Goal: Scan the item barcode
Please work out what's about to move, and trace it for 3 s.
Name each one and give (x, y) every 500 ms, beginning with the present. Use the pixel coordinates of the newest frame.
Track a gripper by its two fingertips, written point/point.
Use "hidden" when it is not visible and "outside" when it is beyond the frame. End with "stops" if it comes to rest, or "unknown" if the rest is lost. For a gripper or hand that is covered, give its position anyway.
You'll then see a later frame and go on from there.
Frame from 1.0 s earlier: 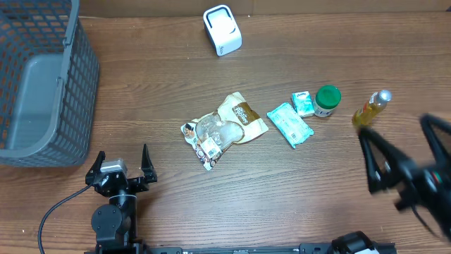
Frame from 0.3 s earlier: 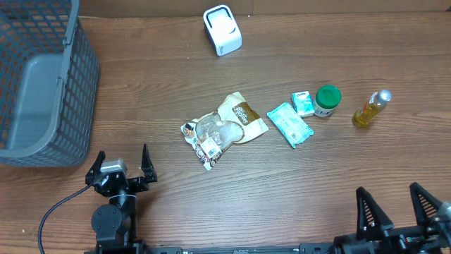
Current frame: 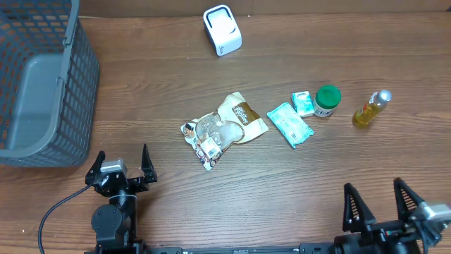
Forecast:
robot's right gripper: (350, 185)/(395, 179) (352, 147)/(398, 137) (331, 144)/(372, 131) (308, 147)/(342, 141) stops

